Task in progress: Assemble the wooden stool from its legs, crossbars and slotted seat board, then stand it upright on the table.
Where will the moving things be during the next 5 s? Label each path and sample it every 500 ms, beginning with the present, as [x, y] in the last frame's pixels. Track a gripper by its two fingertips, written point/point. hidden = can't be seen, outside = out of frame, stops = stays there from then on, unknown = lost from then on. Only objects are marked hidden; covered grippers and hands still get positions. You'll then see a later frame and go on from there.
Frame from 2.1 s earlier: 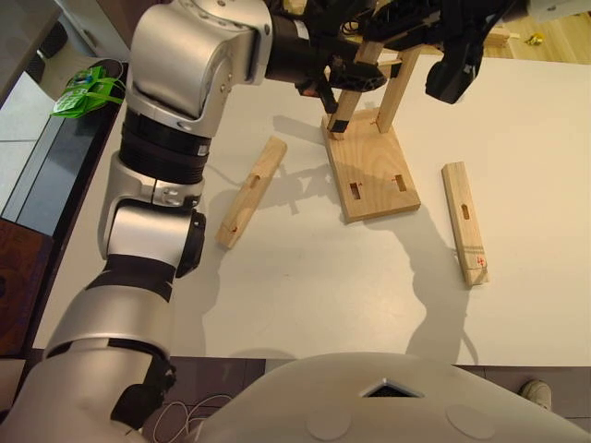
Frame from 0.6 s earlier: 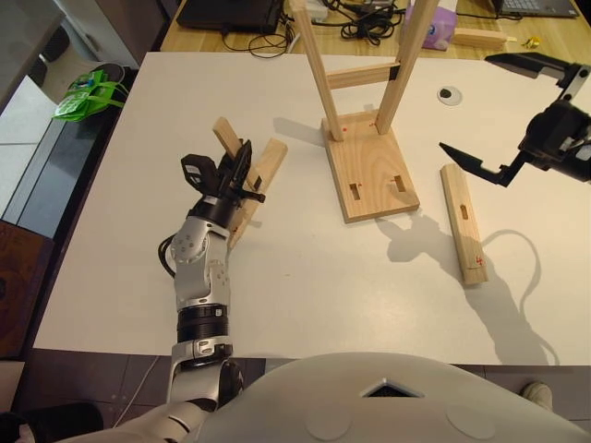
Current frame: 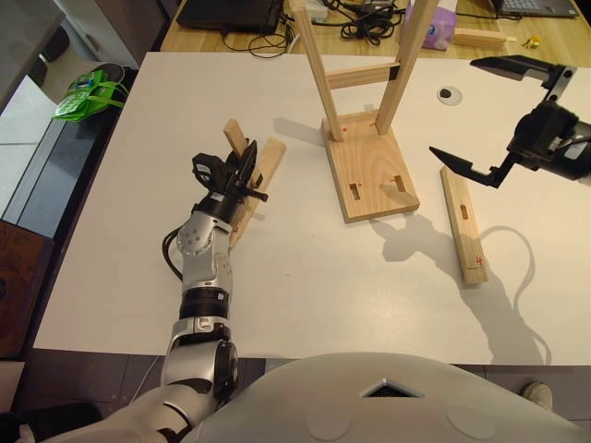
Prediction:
wooden stool leg: [318, 68] [318, 68] [318, 68] [318, 68] [318, 68] [318, 68] [318, 68] [318, 69] [319, 70] [319, 72] [333, 68]
wooden stool leg: [405, 60] [405, 60] [405, 60] [405, 60] [405, 60] [405, 60] [405, 60] [406, 61] [406, 63] [406, 65] [420, 65]
wooden crossbar with black tape: [363, 76] [363, 76] [363, 76] [363, 76] [363, 76] [363, 76] [363, 76] [363, 77] [364, 78] [365, 80] [377, 77]
wooden crossbar with black tape: [243, 153] [229, 150] [227, 147] [229, 148] [228, 157] [228, 164] [218, 164] [222, 163] [241, 161] [259, 159] [301, 145]
wooden leg marked 3: [252, 193] [249, 191] [250, 190] [251, 191] [249, 195] [247, 200] [238, 200] [242, 198] [259, 196] [275, 194] [307, 181]
left gripper: [246, 141]/[256, 140] [229, 137]/[239, 136] [226, 133]/[237, 132] [229, 135]/[239, 133] [228, 144]/[238, 142] [229, 150]/[239, 149] [219, 150]/[229, 149] [221, 149]/[232, 148] [240, 148]/[250, 147] [258, 148]/[269, 146] [299, 135]/[311, 135]
right gripper: [470, 63]/[428, 147] [465, 62]/[426, 147] [464, 61]/[425, 146] [464, 61]/[424, 146] [464, 60]/[424, 145] [464, 61]/[425, 146] [462, 61]/[423, 147] [458, 58]/[420, 144] [455, 52]/[417, 140] [451, 47]/[413, 136] [442, 44]/[405, 135]

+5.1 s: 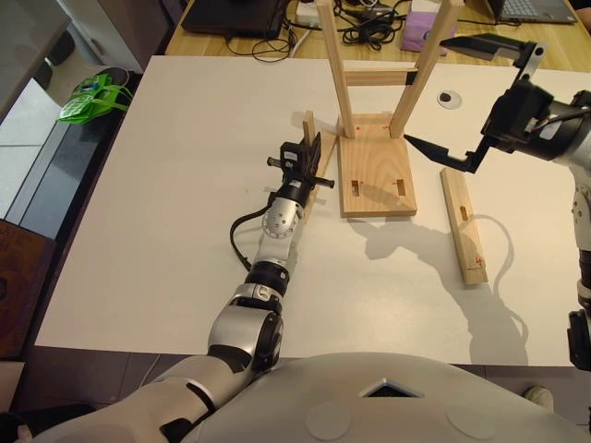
wooden crossbar with black tape: [310, 141] [299, 154] [300, 152] [300, 152] [300, 152] [300, 152] [303, 153] [319, 163] [342, 187] [336, 171] [349, 123]
wooden leg marked 3: [315, 178] [304, 184] [299, 186] [299, 186] [299, 186] [299, 186] [300, 185] [302, 184] [305, 185] [296, 171] [296, 121]
left gripper: [308, 132]/[320, 132] [297, 145]/[309, 144] [261, 68]/[305, 80] [240, 40]/[294, 47] [219, 11]/[284, 13] [256, 166]/[289, 180] [281, 203]/[303, 202] [285, 205]/[307, 206] [289, 204]/[313, 214] [284, 192]/[310, 200] [283, 148]/[311, 160]
right gripper: [440, 43]/[404, 135] [437, 47]/[402, 138] [443, 60]/[405, 144] [450, 59]/[410, 142] [456, 58]/[414, 141] [479, 66]/[432, 143] [469, 74]/[426, 150] [459, 75]/[417, 151] [457, 79]/[415, 153] [458, 69]/[419, 139] [461, 40]/[435, 81]

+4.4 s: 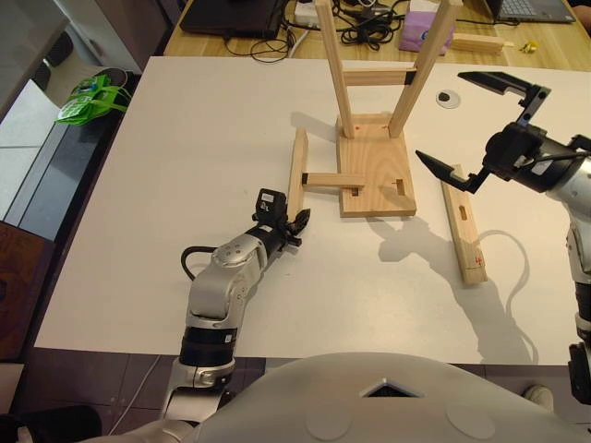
wooden crossbar with black tape: [333, 180] [346, 133] [359, 86] [376, 63] [401, 77] [426, 91] [444, 100] [453, 101] [461, 101] [456, 102] [430, 103]
wooden leg marked 3: [296, 181] [296, 131] [295, 81] [306, 52] [335, 56] [363, 60] [386, 63] [399, 63] [412, 63] [411, 62] [390, 61]
left gripper: [284, 201]/[309, 209] [283, 157]/[311, 168] [282, 112]/[313, 128] [290, 87]/[322, 106] [311, 91]/[341, 112] [333, 95]/[360, 118] [336, 92]/[362, 120] [311, 78]/[339, 115] [286, 65]/[316, 109] [284, 53]/[317, 99] [315, 44]/[355, 81]
right gripper: [457, 75]/[416, 150] [461, 46]/[432, 93] [464, 17]/[447, 35] [457, 3]/[447, 5] [432, 11]/[421, 18] [407, 18]/[396, 31] [396, 27]/[384, 45] [403, 37]/[392, 60] [411, 47]/[400, 75] [407, 54]/[395, 84] [387, 54]/[372, 82]

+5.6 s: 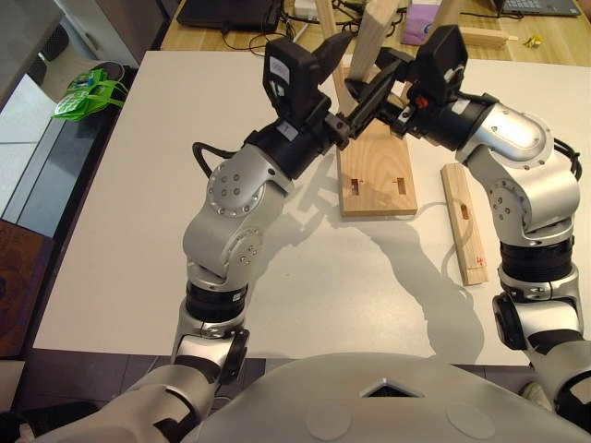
slotted wooden seat board: [376, 162] [376, 162] [376, 162] [376, 162] [376, 162] [369, 162] [358, 162] stops
wooden crossbar with black tape: [399, 103] [394, 112] [392, 119] [369, 118] [338, 113] [342, 108] [355, 114] [349, 124] [350, 131] [359, 136] [357, 135]
wooden leg marked 3: [364, 60] [361, 65] [354, 65] [327, 69] [288, 78] [284, 87] [298, 95] [294, 106] [296, 113] [305, 117] [302, 118]
left gripper: [353, 33]/[400, 60] [352, 27]/[389, 44] [347, 18]/[379, 30] [317, 15]/[349, 24] [268, 27]/[297, 29] [257, 35]/[282, 32] [273, 43]/[297, 40] [268, 61]/[293, 56] [269, 72]/[294, 67] [279, 76]/[303, 72] [275, 77]/[299, 72]
right gripper: [362, 54]/[344, 81] [362, 57]/[344, 92] [362, 57]/[341, 95] [414, 37]/[379, 105] [457, 112]/[431, 169] [424, 196]/[419, 210] [394, 193]/[393, 195] [411, 169]/[410, 172] [420, 155]/[419, 158] stops

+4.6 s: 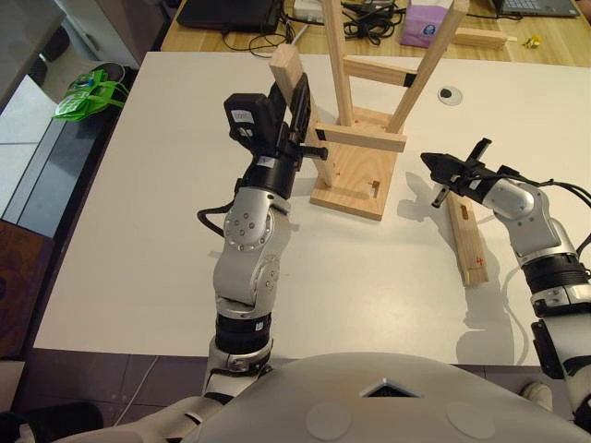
slotted wooden seat board: [359, 162] [359, 162] [363, 163] [367, 163] [367, 162] [367, 162] [369, 162] [380, 162] stops
wooden stool leg: [339, 55] [339, 55] [347, 56] [353, 56] [352, 55] [352, 55] [351, 56] [349, 61] stops
wooden stool leg: [425, 67] [425, 67] [432, 70] [438, 72] [438, 70] [438, 70] [437, 69] stops
wooden crossbar with black tape: [380, 72] [380, 72] [387, 74] [393, 74] stops
wooden crossbar with black tape: [361, 138] [356, 134] [364, 146] [370, 155] [364, 152] [364, 152] [371, 153] [400, 157] stops
wooden leg marked 3: [307, 118] [301, 118] [312, 126] [319, 133] [311, 132] [311, 132] [318, 135] [346, 148] stops
left gripper: [281, 77]/[306, 73] [273, 77]/[297, 72] [291, 89]/[314, 87] [300, 96]/[326, 96] [257, 64]/[303, 66] [179, 35]/[253, 36] [274, 181]/[305, 185] [309, 194]/[339, 203] [300, 185]/[331, 196] [299, 181]/[330, 192] [298, 178]/[329, 189]
right gripper: [421, 153]/[420, 156] [420, 151]/[419, 154] [419, 146]/[417, 148] [417, 142]/[415, 145] [417, 147]/[416, 151] [438, 152]/[434, 159] [492, 146]/[476, 167] [511, 173]/[484, 196] [499, 217]/[472, 225] [486, 208]/[458, 212] [477, 209]/[454, 212]

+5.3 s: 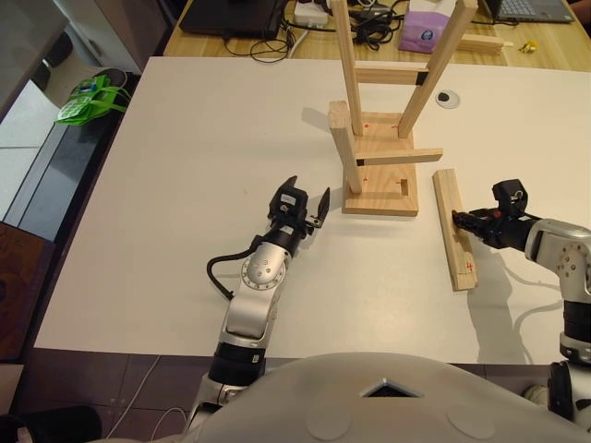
wooden leg marked 4: [455, 229] [465, 212] [541, 70] [511, 19] [471, 10] [453, 8] [453, 9] [436, 8] [444, 16] [492, 52] [505, 59]
left gripper: [296, 175]/[329, 186] [183, 111]/[233, 109] [138, 18]/[227, 18] [369, 0]/[438, 4] [440, 4]/[499, 23] [440, 2]/[491, 20] [442, 14]/[486, 30] [423, 14]/[460, 30] [427, 31]/[463, 49] [440, 93]/[471, 116] [445, 106]/[475, 130]
right gripper: [469, 213]/[452, 217] [476, 201]/[464, 201] [553, 45]/[539, 49] outside outside outside outside outside outside outside outside

